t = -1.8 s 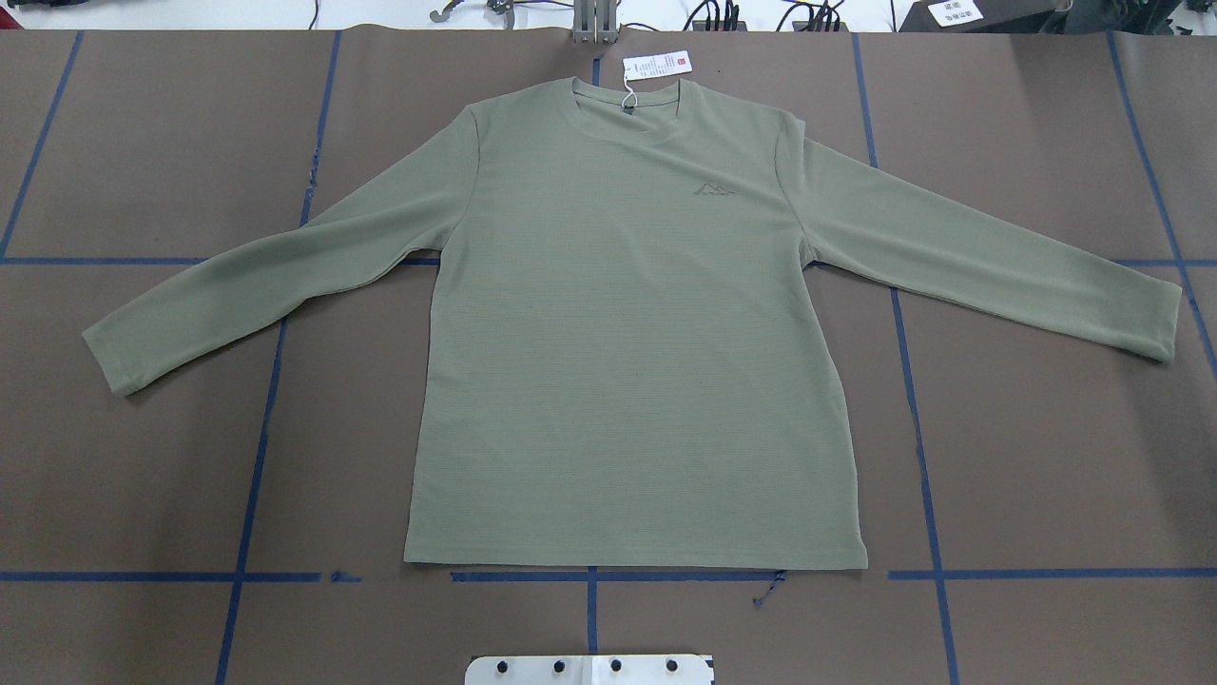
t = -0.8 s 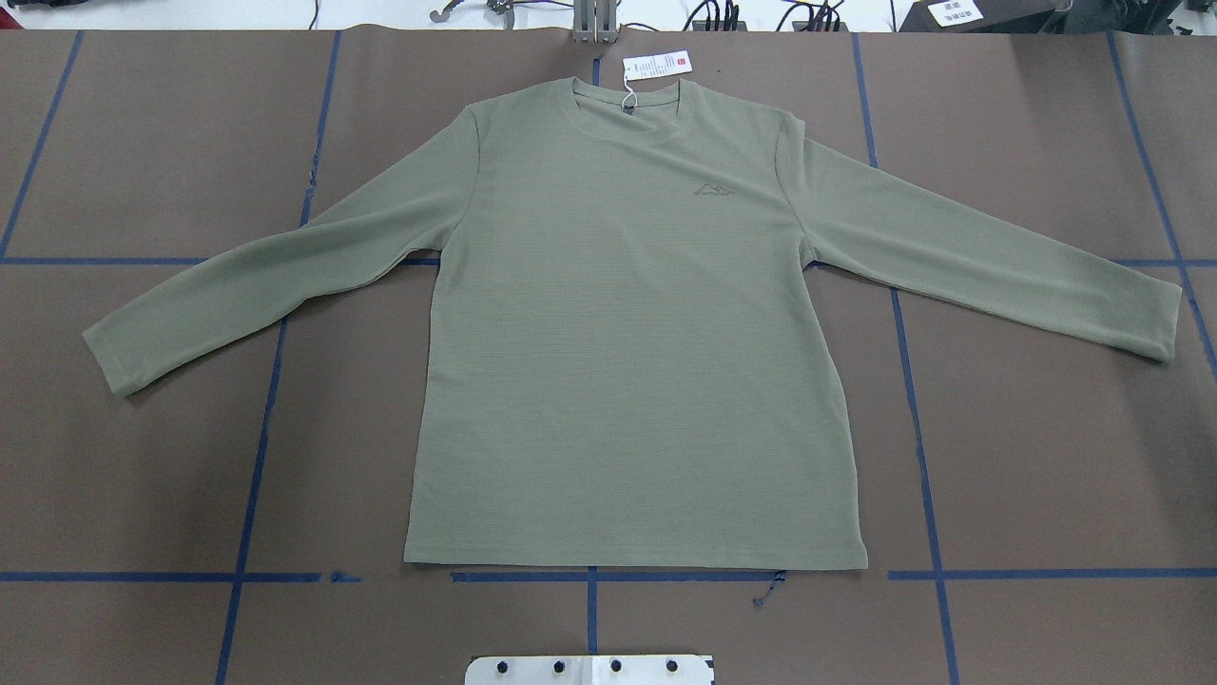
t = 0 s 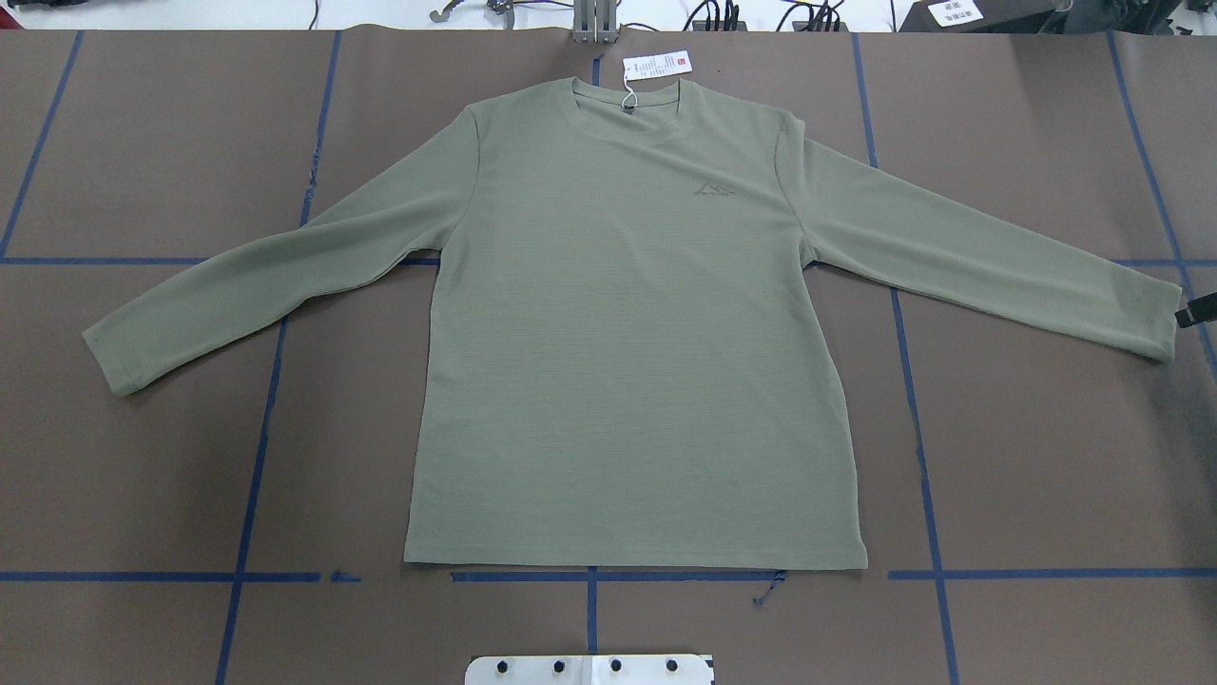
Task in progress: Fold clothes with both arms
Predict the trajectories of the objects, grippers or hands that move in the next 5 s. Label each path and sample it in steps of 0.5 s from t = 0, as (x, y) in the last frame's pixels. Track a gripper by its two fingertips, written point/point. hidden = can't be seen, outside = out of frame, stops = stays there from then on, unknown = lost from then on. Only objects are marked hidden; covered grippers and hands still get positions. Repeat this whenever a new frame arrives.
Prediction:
green long-sleeve shirt: (633, 323) (633, 323) (633, 323) (633, 323) (633, 323) (629, 322) (610, 322) (599, 323) (589, 324) stops
robot's right gripper: (1185, 319)/outside (1147, 315)/(1206, 305) (1145, 316)/(1200, 308) (1150, 317)/(1174, 314) (1148, 308)/(1149, 308) (1072, 236)/(1073, 236) (850, 152)/(852, 152) (613, 127)/(615, 128) (508, 178)/(509, 178) (424, 236)/(444, 231) (401, 244)/(470, 232)

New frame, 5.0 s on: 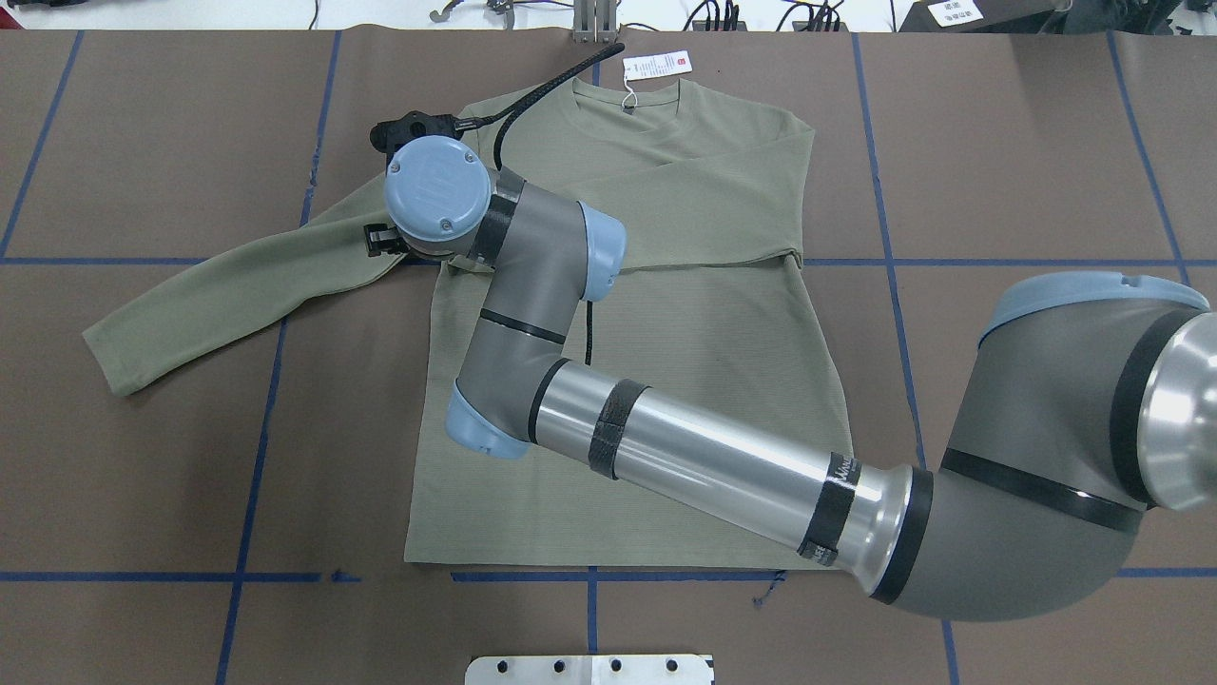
green long-sleeve shirt: (586, 325) (586, 325) (586, 325) (586, 325) (586, 325) (586, 325) (586, 325) (587, 325) (587, 325) (597, 325) (612, 327)
robot's left gripper: outside outside (20, 289)/(92, 271) (66, 336)/(138, 314) (72, 361)/(144, 340) (70, 367)/(141, 346) (72, 367)/(140, 348) (104, 360)/(122, 355) (129, 359)/(131, 358) (206, 311)/(209, 310) (356, 189)/(359, 188)
robot's right gripper: (401, 244)/(471, 232) (491, 180)/(566, 175) (716, 156)/(794, 143) (907, 186)/(983, 168) (955, 221)/(1031, 202) (957, 222)/(1033, 203) (956, 221)/(1032, 202) (955, 221)/(1031, 201) (959, 222)/(1035, 203) (1002, 230)/(1082, 213) (1073, 256)/(1157, 244)

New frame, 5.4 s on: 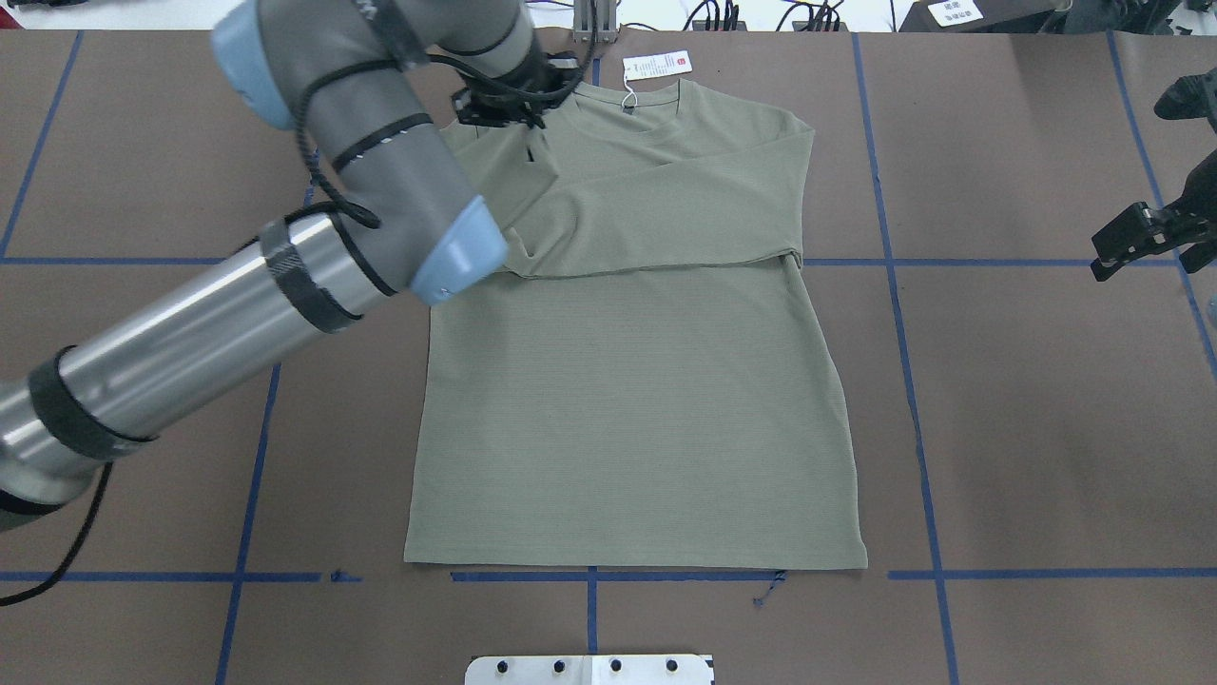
robot's left gripper: (527, 125)/(530, 124) (688, 201)/(691, 200) (737, 242)/(746, 237) (699, 255)/(760, 226) (603, 251)/(673, 231) (452, 270)/(526, 262) (410, 279)/(485, 273) (404, 281)/(479, 275) (403, 282)/(478, 275) (403, 282)/(478, 276) (399, 292)/(474, 286)
robot's right gripper: (1097, 273)/(1179, 265) (1094, 272)/(1176, 264) (1088, 269)/(1169, 261) (1076, 265)/(1156, 258) (983, 270)/(1060, 275) (867, 389)/(941, 401) (813, 506)/(887, 515) (813, 534)/(886, 541) (816, 542)/(886, 548) (840, 547)/(853, 548) (839, 545)/(841, 545)

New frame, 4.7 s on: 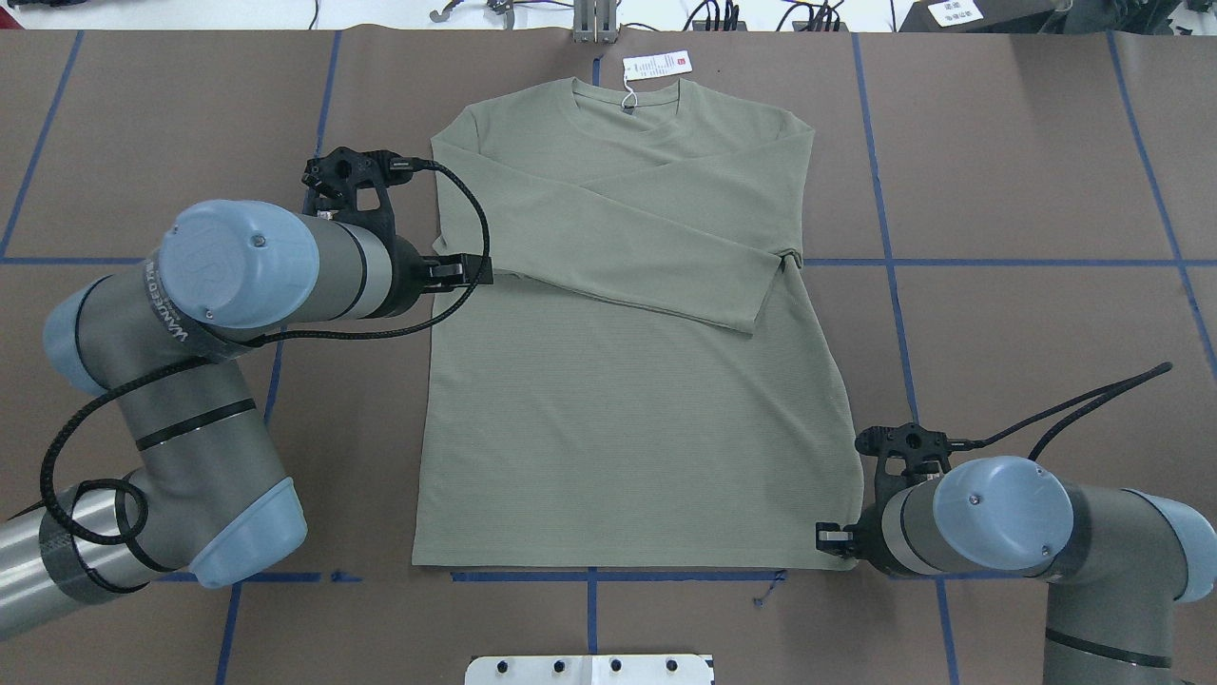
green long-sleeve shirt: (631, 333) (630, 333) (629, 332) (629, 332) (629, 331) (629, 331) (629, 331) (629, 331) (629, 331) (629, 335) (625, 376)
robot's left gripper: (403, 283)/(478, 276) (394, 332)/(467, 324) (408, 449)/(480, 433) (405, 504)/(477, 483) (398, 525)/(470, 502) (390, 552)/(463, 527) (396, 566)/(462, 543) (392, 566)/(459, 542) (398, 562)/(453, 543) (420, 556)/(435, 551) (426, 554)/(429, 553)
robot's right gripper: (844, 547)/(847, 547) (832, 541)/(836, 541) (826, 533)/(829, 533) (824, 531)/(827, 531) (828, 526)/(831, 527) (831, 522)/(834, 522) (832, 521)/(835, 521) stops

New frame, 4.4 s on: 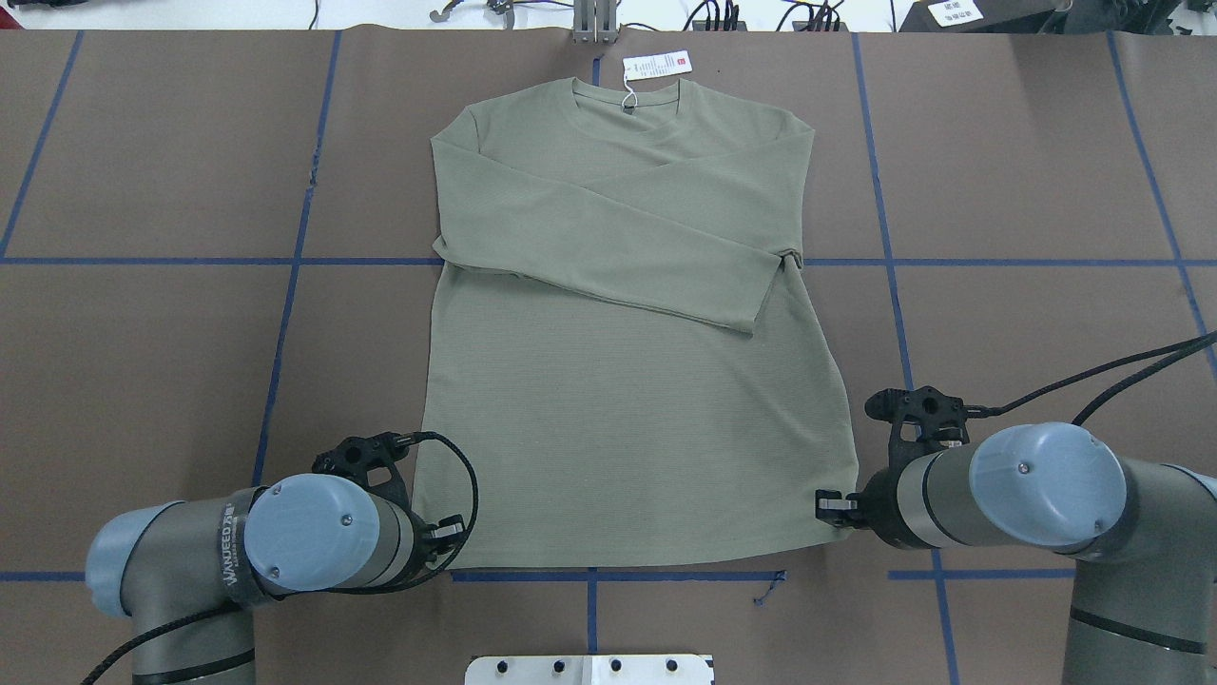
green long-sleeve shirt: (629, 331) (625, 372) (621, 413) (616, 454) (615, 409) (613, 358) (612, 326) (610, 319) (610, 312) stops
robot's left gripper: (418, 557)/(435, 550) (428, 553)/(431, 552) (396, 592)/(400, 591) outside (360, 639)/(364, 638) (350, 426)/(354, 426) (379, 294)/(382, 294) (393, 238)/(396, 237) (389, 228)/(392, 227) (404, 221)/(406, 220) (404, 220)/(407, 219)
robot's right gripper: (837, 516)/(840, 516) (836, 512)/(839, 512) (847, 551)/(850, 552) (883, 661)/(886, 661) (855, 562)/(858, 563) (816, 355)/(819, 356) (784, 227)/(787, 228) (777, 214)/(780, 215) (785, 208)/(788, 209) (781, 189)/(783, 190) (777, 180)/(780, 181)

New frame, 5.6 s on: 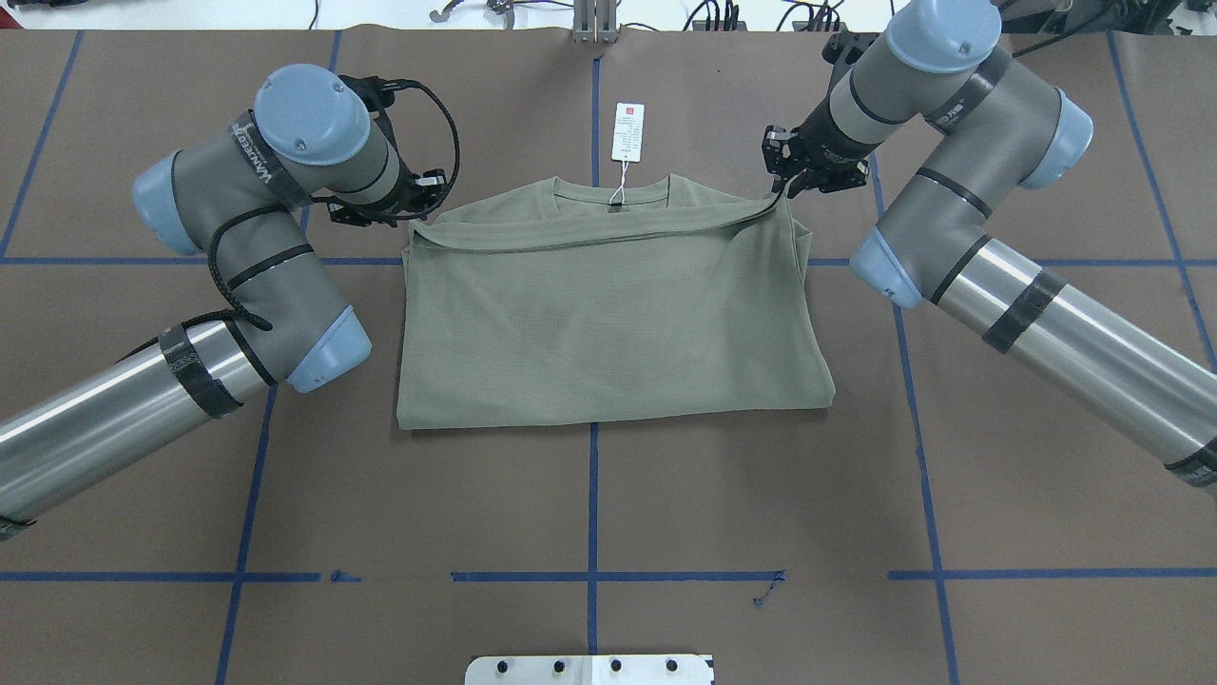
green long-sleeve shirt: (610, 306) (610, 306) (610, 306) (610, 306) (610, 306) (626, 322) (685, 379) (744, 436) (765, 465) (776, 485) (778, 489)
robot's left gripper: (395, 220)/(420, 214) (371, 215)/(437, 199) (374, 212)/(441, 195) (373, 212)/(441, 195) (371, 212)/(439, 195) (369, 214)/(436, 197) (369, 214)/(436, 197) (371, 212)/(438, 194) (374, 212)/(442, 194) (420, 289)/(488, 266) (490, 425)/(556, 391)
robot's right gripper: (777, 188)/(786, 191) (772, 206)/(829, 227) (795, 329)/(858, 349) (791, 388)/(855, 403) (792, 385)/(850, 399) (811, 389)/(823, 392) (846, 415)/(847, 416) (911, 601)/(913, 602) outside (874, 636)/(941, 653) (840, 499)/(913, 531)

